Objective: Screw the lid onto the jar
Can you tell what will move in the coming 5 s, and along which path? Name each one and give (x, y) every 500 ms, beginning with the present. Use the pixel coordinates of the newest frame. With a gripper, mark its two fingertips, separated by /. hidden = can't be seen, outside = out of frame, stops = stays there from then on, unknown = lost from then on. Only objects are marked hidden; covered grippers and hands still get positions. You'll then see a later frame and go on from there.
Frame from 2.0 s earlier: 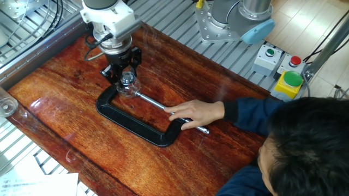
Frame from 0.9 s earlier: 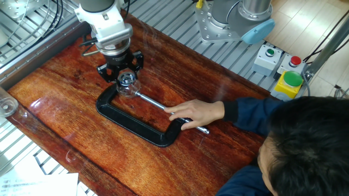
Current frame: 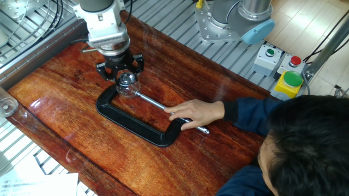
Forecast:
gripper: (135, 79)/(122, 83) (135, 81)/(122, 83) (135, 81)/(121, 82) (135, 82)/(121, 82) (136, 83)/(118, 81) (137, 83)/(116, 81) (141, 83)/(119, 81) (142, 80)/(118, 80) (142, 76)/(118, 81) (137, 76)/(114, 83) (137, 74)/(115, 83)

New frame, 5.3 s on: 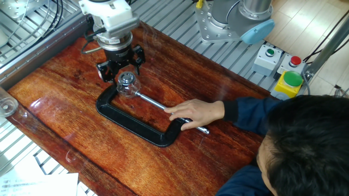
gripper: (138, 74)/(117, 85) (136, 73)/(117, 85) (135, 73)/(117, 85) (135, 74)/(118, 85) (134, 75)/(120, 85) (133, 76)/(121, 85) (132, 77)/(122, 84) (134, 77)/(123, 82) (133, 77)/(122, 81) (130, 77)/(121, 79) (130, 77)/(121, 78)

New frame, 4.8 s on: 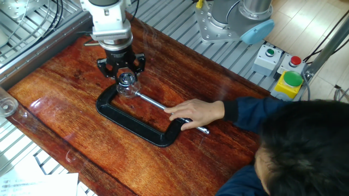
gripper: (129, 77)/(121, 78) (130, 75)/(122, 75) (135, 79)/(121, 77) (137, 79)/(113, 75) (138, 80)/(112, 77) (142, 76)/(116, 79) (139, 70)/(117, 82) (137, 68)/(118, 82) (134, 69)/(118, 83) (135, 71)/(120, 83) (133, 74)/(123, 82)

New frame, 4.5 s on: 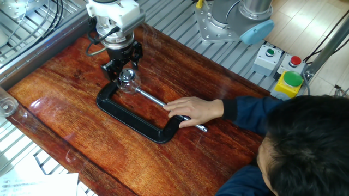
gripper: (135, 71)/(119, 83) (133, 74)/(123, 82) (132, 75)/(123, 81) (136, 75)/(126, 80) (139, 75)/(126, 77) (140, 75)/(118, 78) (140, 75)/(113, 78) (141, 76)/(114, 79) (129, 68)/(129, 68) (135, 69)/(135, 69) (137, 71)/(137, 71)

